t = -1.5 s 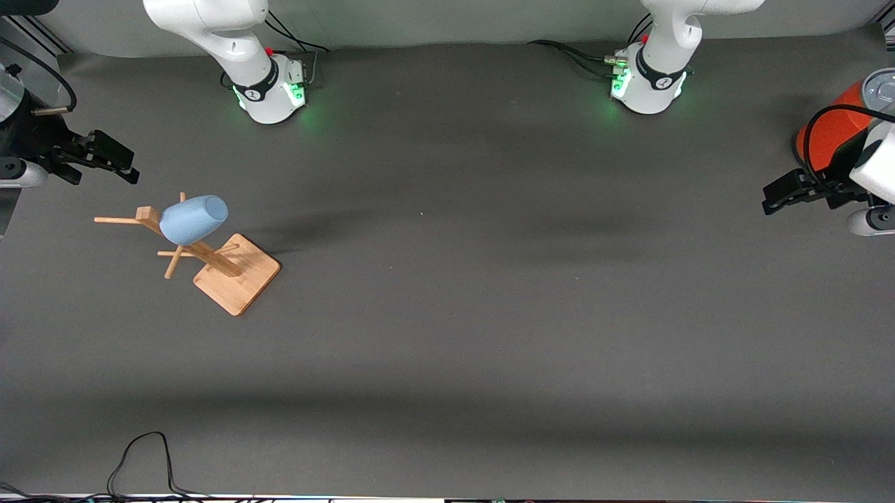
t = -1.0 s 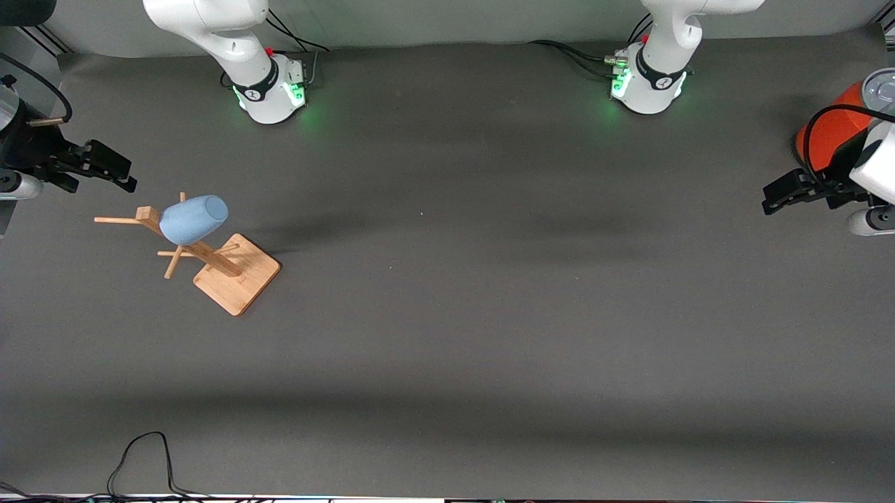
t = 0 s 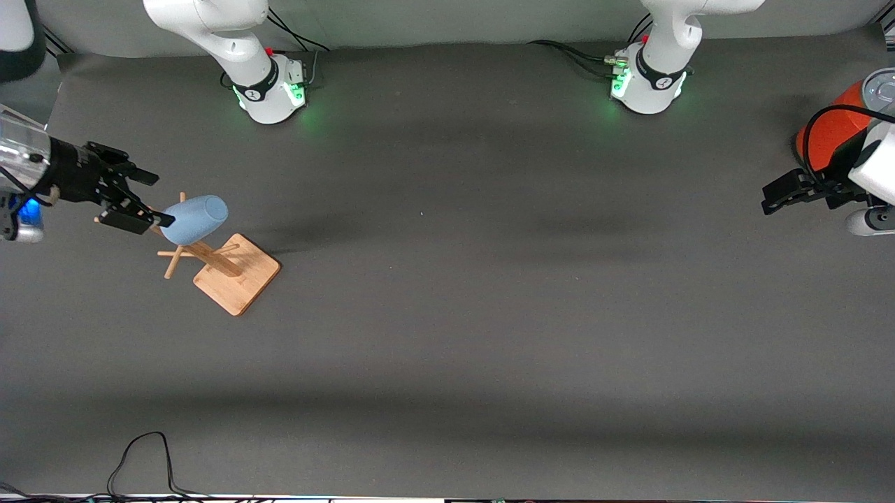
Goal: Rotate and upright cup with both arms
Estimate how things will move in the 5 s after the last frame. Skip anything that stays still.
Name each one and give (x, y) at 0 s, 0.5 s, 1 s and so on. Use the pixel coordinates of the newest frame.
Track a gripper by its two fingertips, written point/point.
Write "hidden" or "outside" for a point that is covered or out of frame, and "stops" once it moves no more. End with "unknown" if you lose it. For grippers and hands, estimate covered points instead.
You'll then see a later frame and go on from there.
light blue cup: (194, 219) (194, 219) (194, 219) (194, 219) (194, 218) (194, 215) (202, 210) (251, 196) (348, 181) (431, 187) (461, 193)
robot's left gripper: (768, 209)/(827, 204) (767, 209)/(827, 204) (767, 209)/(826, 204) (766, 209)/(826, 204) (765, 209)/(825, 204) (765, 209)/(824, 204) (765, 209)/(824, 204) (763, 210)/(823, 205) (763, 210)/(822, 206) (761, 216)/(820, 212) (761, 229)/(818, 224)
robot's right gripper: (156, 182)/(172, 220) (183, 189)/(196, 228) (179, 194)/(189, 234) (190, 200)/(197, 239) (196, 204)/(202, 239) (194, 205)/(199, 238) (201, 202)/(206, 236) (246, 187)/(252, 223) (346, 169)/(353, 205) (424, 177)/(432, 207) (448, 183)/(456, 210)

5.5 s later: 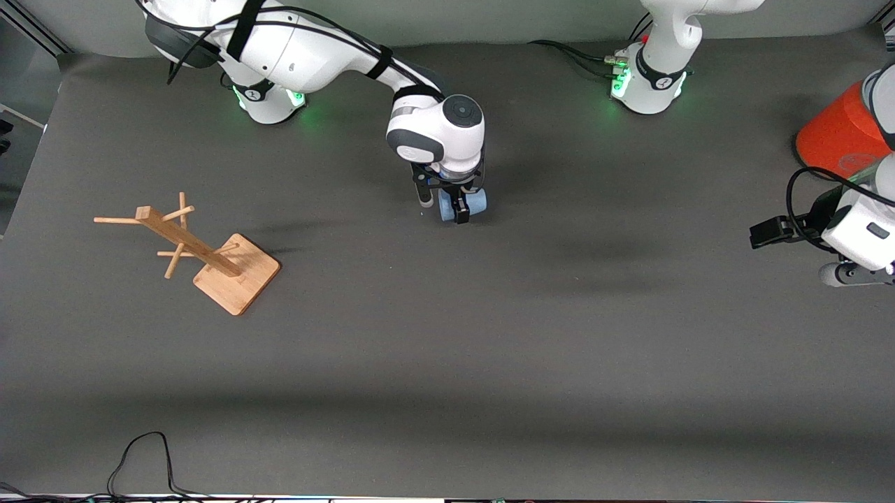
light blue cup: (463, 204) (462, 213) (469, 228) (482, 246) (496, 261) hidden hidden hidden hidden hidden (512, 263)
robot's left gripper: (755, 243)/(812, 238) (749, 255)/(805, 251) (746, 256)/(802, 253) (689, 252)/(744, 252) (532, 267)/(579, 256) (476, 295)/(513, 284) (503, 291)/(539, 289) (521, 283)/(539, 285) (531, 282)/(536, 283) (523, 278)/(527, 279) (531, 266)/(536, 266)
robot's right gripper: (450, 194)/(457, 219) (451, 195)/(459, 225) (454, 198)/(464, 229) (396, 206)/(415, 241) (283, 216)/(313, 248) (161, 225)/(200, 242) (109, 235)/(152, 244) (110, 228)/(153, 237) (111, 229)/(155, 236) (114, 229)/(158, 235) (120, 230)/(164, 236)

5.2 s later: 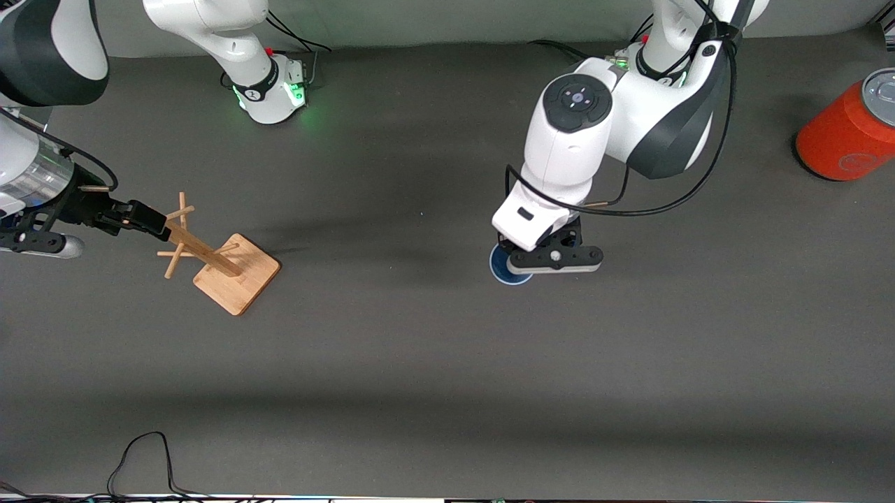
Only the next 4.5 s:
light blue cup: (512, 263) (501, 269) (489, 276) (482, 276) stops
robot's left gripper: (529, 264)/(534, 264) (516, 267)/(520, 267) (501, 281)/(504, 281) (493, 281)/(496, 281) (481, 281)/(510, 279) (481, 286)/(522, 280) (556, 275)/(605, 268) (694, 242)/(751, 237) (783, 226)/(843, 219) (800, 224)/(861, 217)
robot's right gripper: (120, 231)/(166, 236) (126, 233)/(174, 237) (126, 238)/(174, 241) (125, 238)/(173, 242) (111, 239)/(160, 242) (103, 235)/(152, 239) (100, 229)/(151, 231) stops

